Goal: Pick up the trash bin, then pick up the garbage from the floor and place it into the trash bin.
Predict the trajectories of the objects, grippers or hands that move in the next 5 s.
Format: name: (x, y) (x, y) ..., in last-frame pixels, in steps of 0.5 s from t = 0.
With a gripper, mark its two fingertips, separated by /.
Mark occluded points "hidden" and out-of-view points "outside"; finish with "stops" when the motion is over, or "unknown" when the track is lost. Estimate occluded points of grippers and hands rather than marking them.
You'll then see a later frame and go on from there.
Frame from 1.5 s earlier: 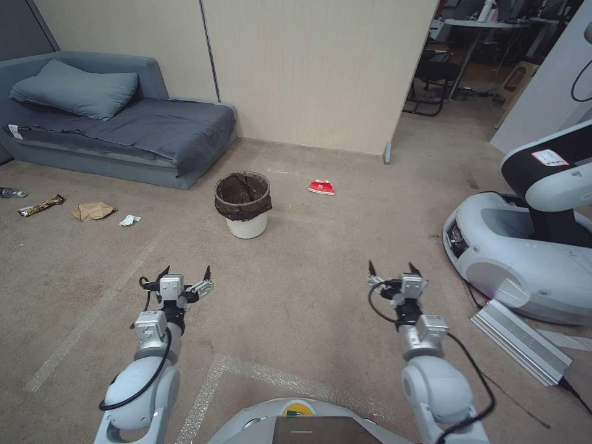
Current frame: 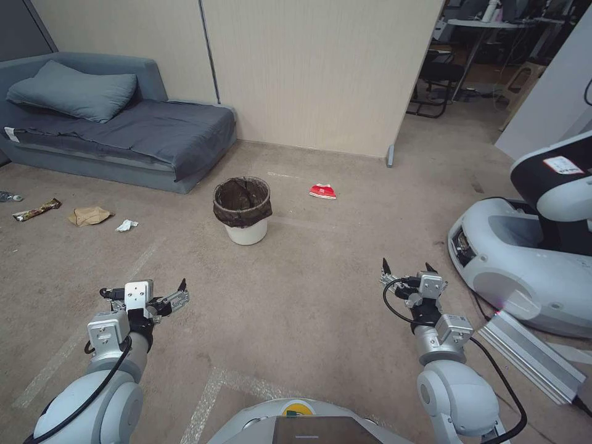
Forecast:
white trash bin with black liner: (243, 210) (239, 225) (236, 244) (230, 271) (222, 302) (221, 309) stops
flattened red paper cup: (323, 191) (325, 202) (328, 216) (331, 233) (335, 252) stops
robot's left gripper: (139, 284)/(186, 278) (139, 284)/(186, 279) (139, 286)/(186, 280) (139, 286)/(186, 280) (139, 286)/(186, 280) (151, 271)/(195, 270) (161, 276)/(200, 275) (162, 295)/(198, 292) (170, 302)/(205, 298) (172, 306)/(205, 301) (181, 303)/(198, 301)

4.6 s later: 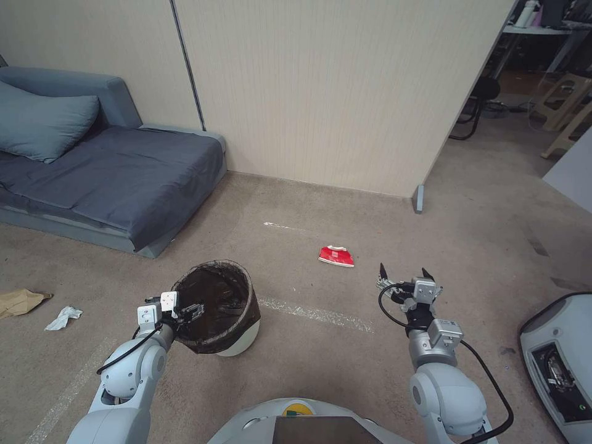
white trash bin with black liner: (217, 308) (220, 307) (223, 306) (221, 300) (218, 294) (217, 292) (217, 292) (216, 288) stops
flattened red paper cup: (336, 256) (336, 256) (336, 256) (336, 256) (336, 256) (336, 256) (336, 256) (336, 256) (336, 256) (337, 259) (339, 270)
robot's left gripper: (174, 305)/(204, 301) (184, 302)/(196, 300) (186, 296)/(188, 296) (183, 271)/(185, 271) (176, 265)/(177, 265) (172, 272)/(174, 272) (171, 270)/(173, 270) (173, 266)/(175, 266) stops

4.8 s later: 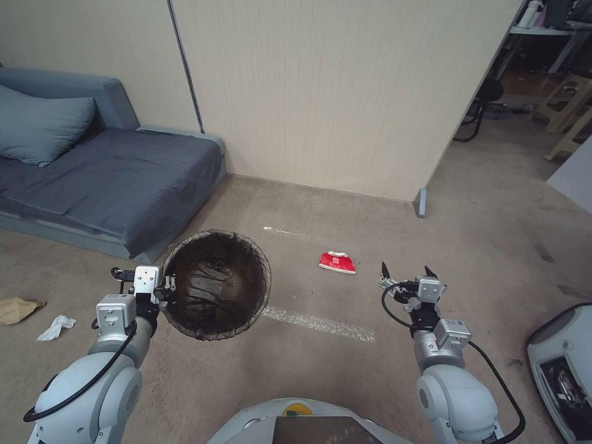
flattened red paper cup: (338, 263) (341, 281) (344, 297) stops
robot's right gripper: (425, 268)/(384, 263) (424, 268)/(383, 264) (430, 270)/(388, 264) (427, 269)/(386, 264) (400, 256)/(366, 262) (380, 257)/(351, 266) (361, 275)/(335, 288) (358, 285)/(335, 300) (351, 279)/(329, 294) (344, 282)/(323, 297) (345, 291)/(324, 305)

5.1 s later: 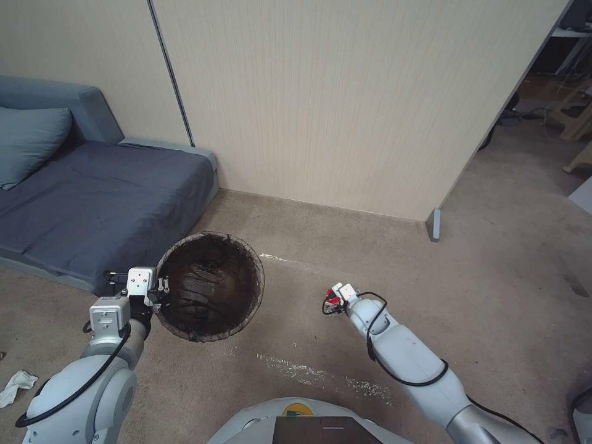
flattened red paper cup: (345, 299) (347, 299) (348, 300) (349, 301) (354, 301) (361, 295) (365, 276) (345, 241) (288, 221) (240, 235) (214, 259)
robot's right gripper: (349, 291)/(327, 306) (362, 291)/(341, 305) (366, 289)/(344, 303) (355, 294)/(345, 301) (355, 295)/(355, 295) (366, 288)/(365, 288) (374, 268)/(374, 268) (353, 227)/(353, 227) (301, 202)/(301, 202) (249, 224)/(249, 224) (218, 248)/(218, 249)

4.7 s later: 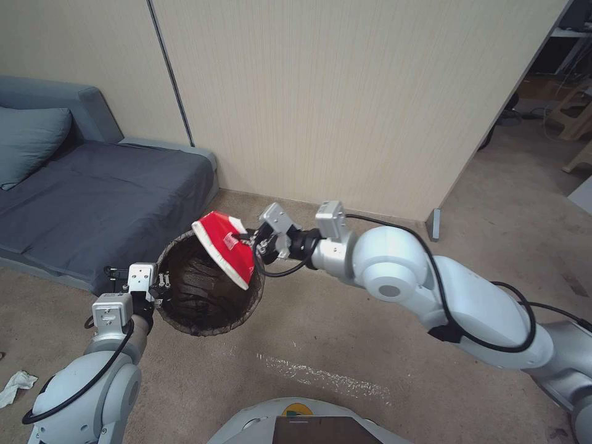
flattened red paper cup: (226, 247) (206, 266) (213, 282) (217, 295) (219, 294) (221, 295) (224, 299) stops
robot's right gripper: (233, 238)/(233, 239) (214, 255)/(214, 255) (213, 251)/(205, 258) (224, 232)/(199, 253) (324, 189)/(292, 202) (418, 201)/(378, 201) (469, 238)/(421, 232) (481, 248)/(430, 241) (469, 248)/(420, 242) stops

